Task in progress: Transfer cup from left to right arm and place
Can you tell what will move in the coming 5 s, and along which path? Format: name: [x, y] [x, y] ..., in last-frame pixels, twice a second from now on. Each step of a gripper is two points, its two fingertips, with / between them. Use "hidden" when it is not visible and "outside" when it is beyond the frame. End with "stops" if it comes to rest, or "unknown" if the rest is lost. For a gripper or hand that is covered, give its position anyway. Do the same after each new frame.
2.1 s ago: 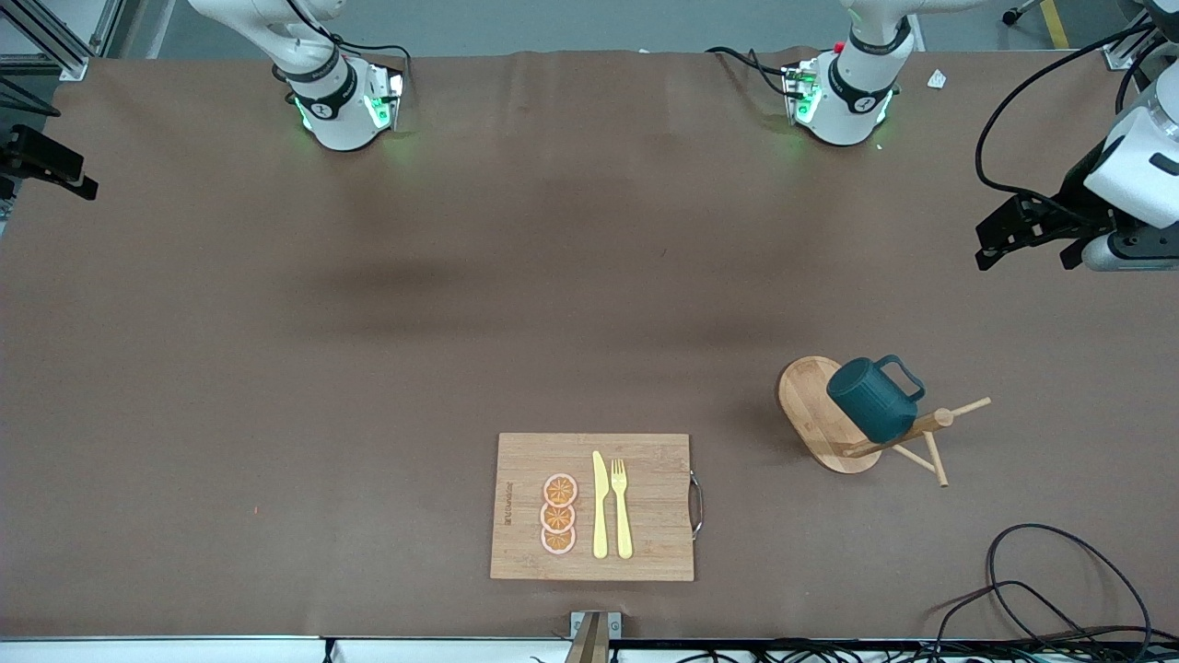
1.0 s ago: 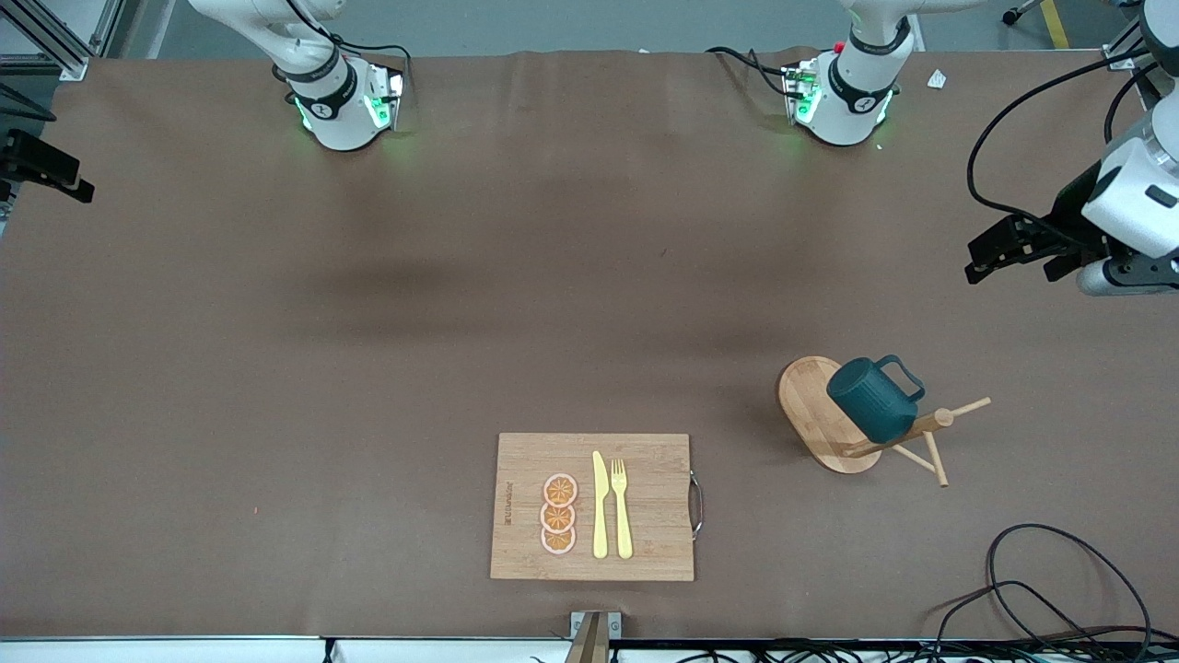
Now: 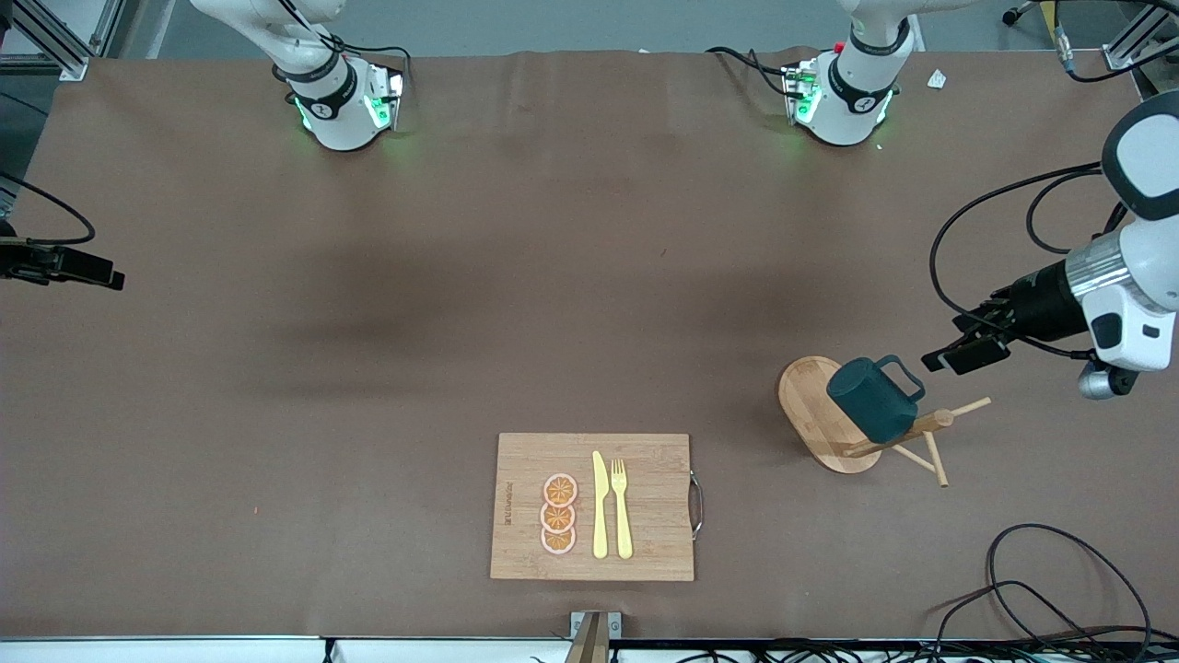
dark teal cup: [873, 398] [873, 398] [873, 398] [873, 398] [873, 398] [868, 401] [867, 399] [849, 379] [819, 358] [764, 338] [692, 318]
robot's left gripper: [928, 363]/[956, 327] [903, 391]/[926, 351] [886, 404]/[905, 363] [883, 416]/[900, 374] [871, 424]/[889, 383] [862, 423]/[878, 387] [865, 422]/[880, 385] [847, 403]/[861, 363] [822, 382]/[837, 341] [757, 361]/[784, 323] [670, 328]/[712, 301]
robot's right gripper: [52, 277]/[120, 282] [79, 284]/[146, 294] [104, 278]/[169, 296] [113, 273]/[178, 291] stops

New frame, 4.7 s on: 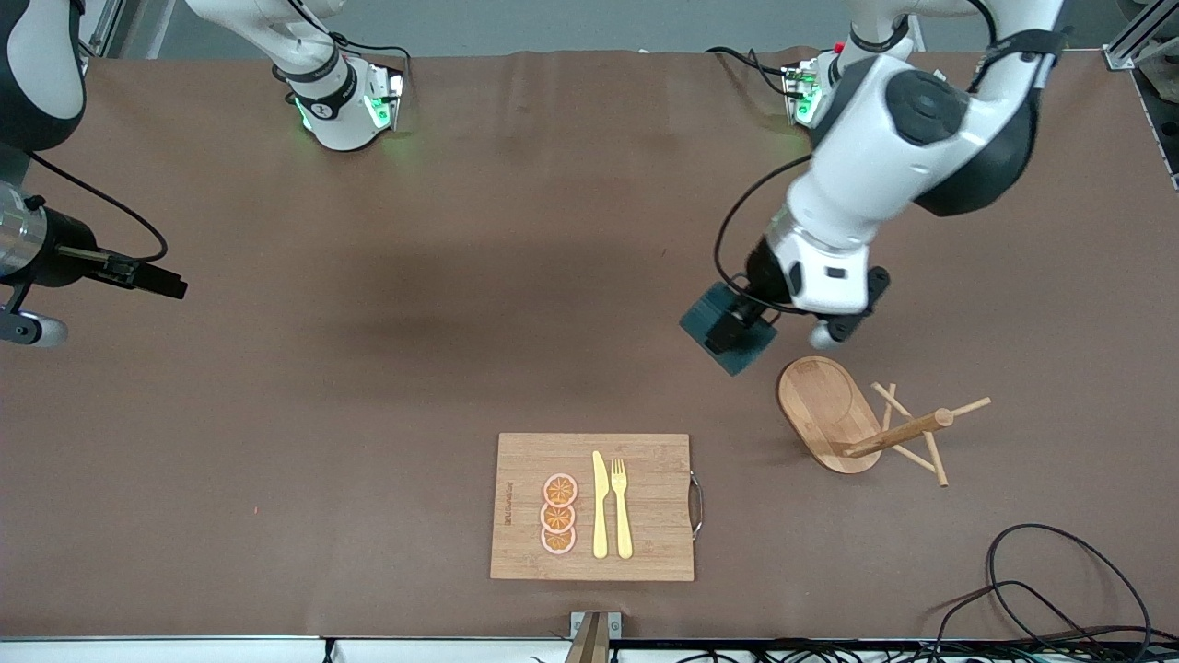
dark teal cup: [728, 328] [661, 309] [591, 286] [547, 295] [533, 299] stops
robot's left gripper: [715, 348]/[747, 313] [630, 309]/[680, 291] [563, 286]/[615, 280] [518, 292]/[567, 292] [503, 298]/[550, 302] [517, 307]/[560, 310] [521, 306]/[562, 310] [520, 303]/[563, 307] [516, 301]/[563, 302] [503, 287]/[552, 285] [502, 296]/[556, 291]
robot's right gripper: [116, 273]/[182, 290] [116, 274]/[181, 291] [116, 274]/[181, 291] [116, 274]/[181, 291] [116, 276]/[181, 293] [123, 285]/[187, 302] [147, 297]/[209, 316] [213, 315]/[269, 338] [254, 328]/[307, 352] [283, 346]/[333, 369] [326, 345]/[372, 367]

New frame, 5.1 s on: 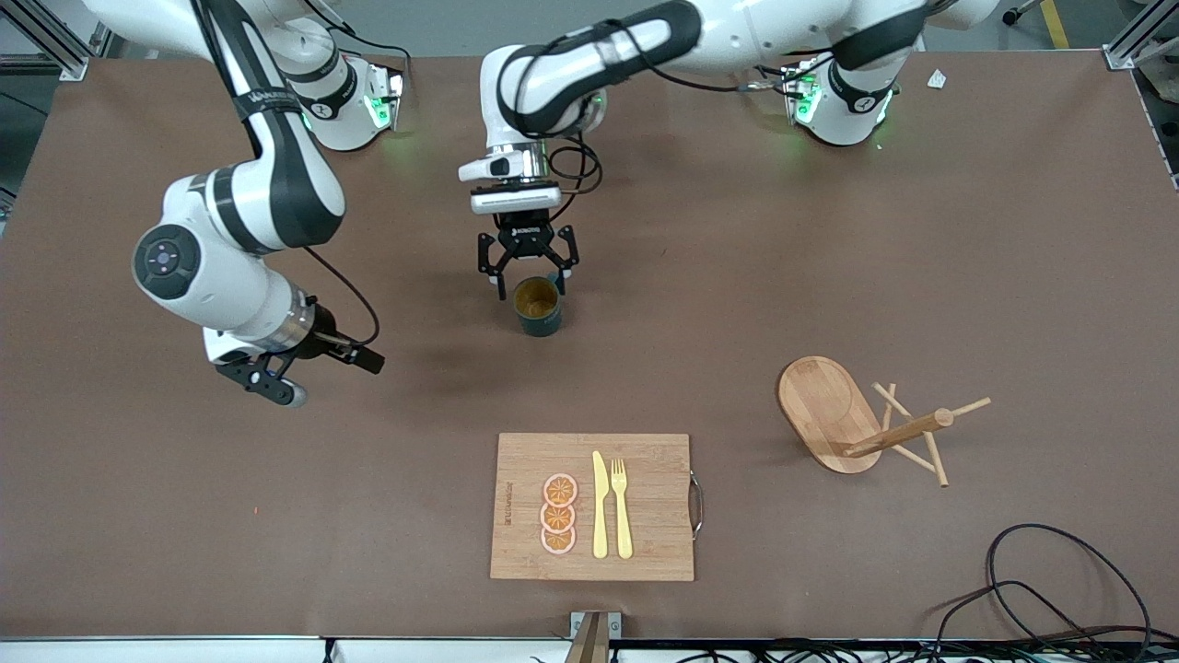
robot's left gripper: [507, 301]/[562, 296] [569, 328]/[633, 325] [661, 352]/[732, 357] [725, 352]/[798, 359] [753, 347]/[827, 356] [810, 341]/[885, 348] [934, 327]/[1013, 338] [974, 275]/[1055, 285] [998, 254]/[1079, 259] stops
robot's right gripper: [332, 344]/[378, 366] [419, 329]/[461, 352] [478, 295]/[510, 328] [506, 279]/[531, 315] [512, 274]/[536, 311] [515, 272]/[539, 308] [512, 272]/[536, 310] [508, 267]/[533, 305] [519, 255]/[543, 293] [526, 263]/[539, 284] [528, 276]/[531, 280]

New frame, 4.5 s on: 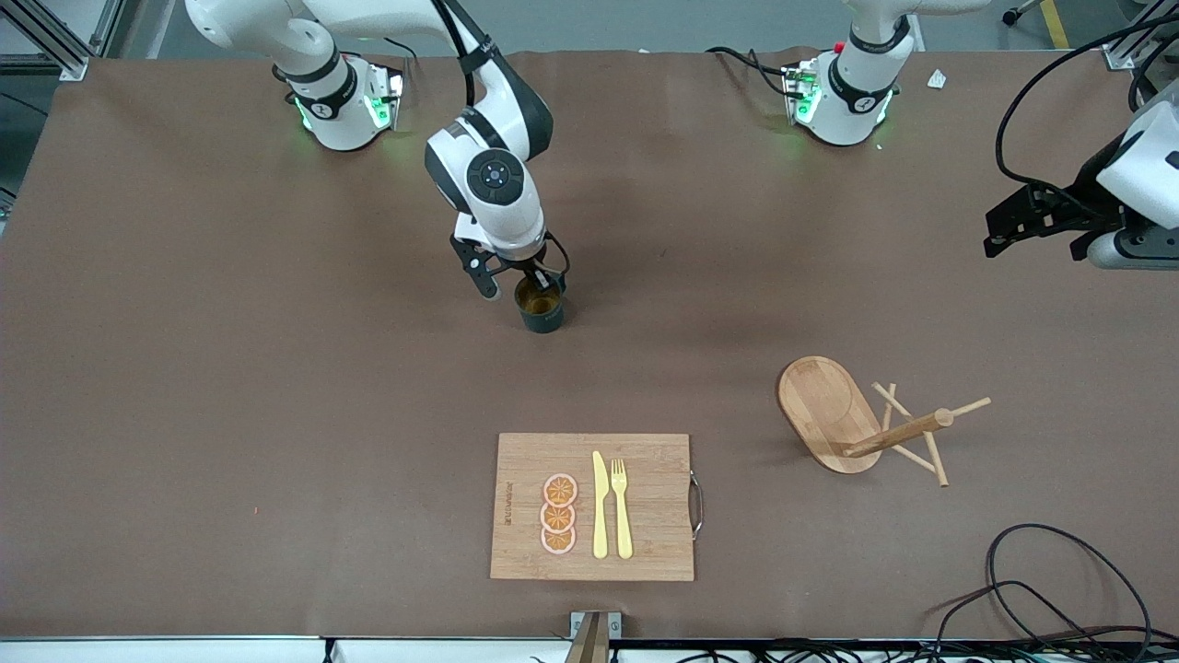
dark teal cup: [540, 304] [525, 311] [511, 319] [479, 330] [391, 340] [311, 344] [279, 334] [280, 323] stops
robot's left gripper: [990, 251]/[1069, 254] [995, 255]/[1075, 257] [1002, 257]/[1082, 258] [1002, 266]/[1084, 270] [1007, 268]/[1089, 271] stops
robot's right gripper: [525, 262]/[540, 285] [527, 274]/[532, 280] [513, 292]/[515, 293] [454, 325]/[457, 325] [362, 353]/[365, 352] [275, 361]/[278, 359] [251, 346]/[253, 344] [255, 333]/[257, 331] [248, 329]/[250, 327] [236, 338]/[260, 314] [199, 325]/[244, 293]

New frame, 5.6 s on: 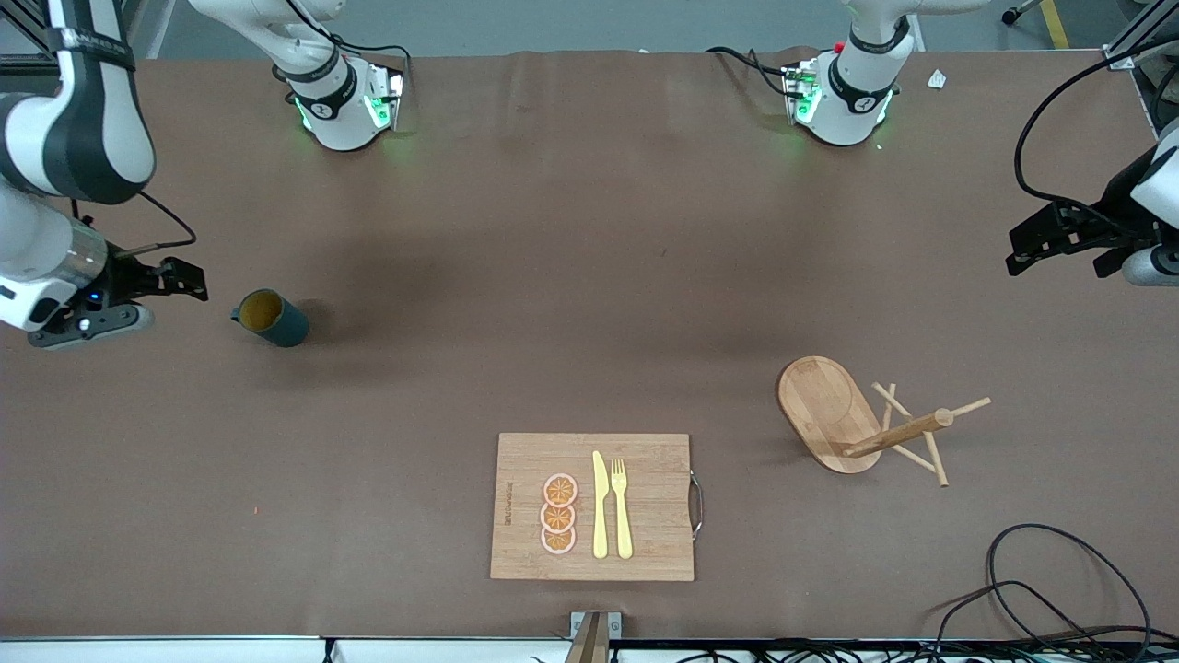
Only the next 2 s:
robot's right gripper: [141, 310]/[201, 295] [59, 284]/[133, 273] [28, 263]/[106, 258] [35, 259]/[112, 254] [35, 233]/[113, 227]

